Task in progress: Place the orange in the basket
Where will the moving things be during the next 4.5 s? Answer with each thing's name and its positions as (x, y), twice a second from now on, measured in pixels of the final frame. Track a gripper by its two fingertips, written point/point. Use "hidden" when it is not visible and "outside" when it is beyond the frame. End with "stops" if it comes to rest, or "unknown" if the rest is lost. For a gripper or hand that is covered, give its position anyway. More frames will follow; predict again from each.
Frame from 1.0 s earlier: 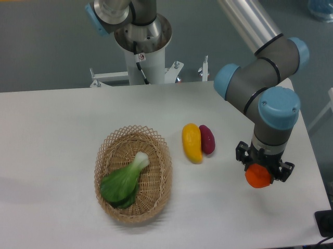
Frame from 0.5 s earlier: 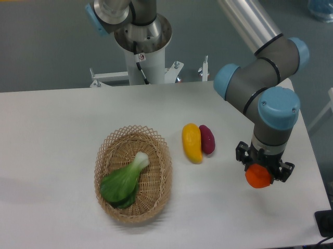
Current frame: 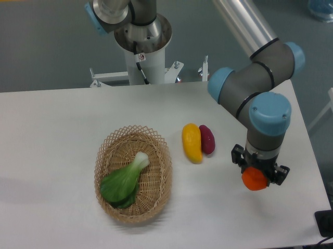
orange: (255, 177) (239, 186) (205, 195) (165, 198) (145, 200) stops
gripper: (267, 181)/(247, 171) (250, 190)/(231, 180) (215, 199)/(196, 189) (175, 203)/(157, 192) (157, 206)/(138, 193) (154, 208)/(132, 191) (160, 213)/(136, 195) (217, 198)/(186, 188) (243, 172)/(211, 164) (261, 151)/(232, 139)

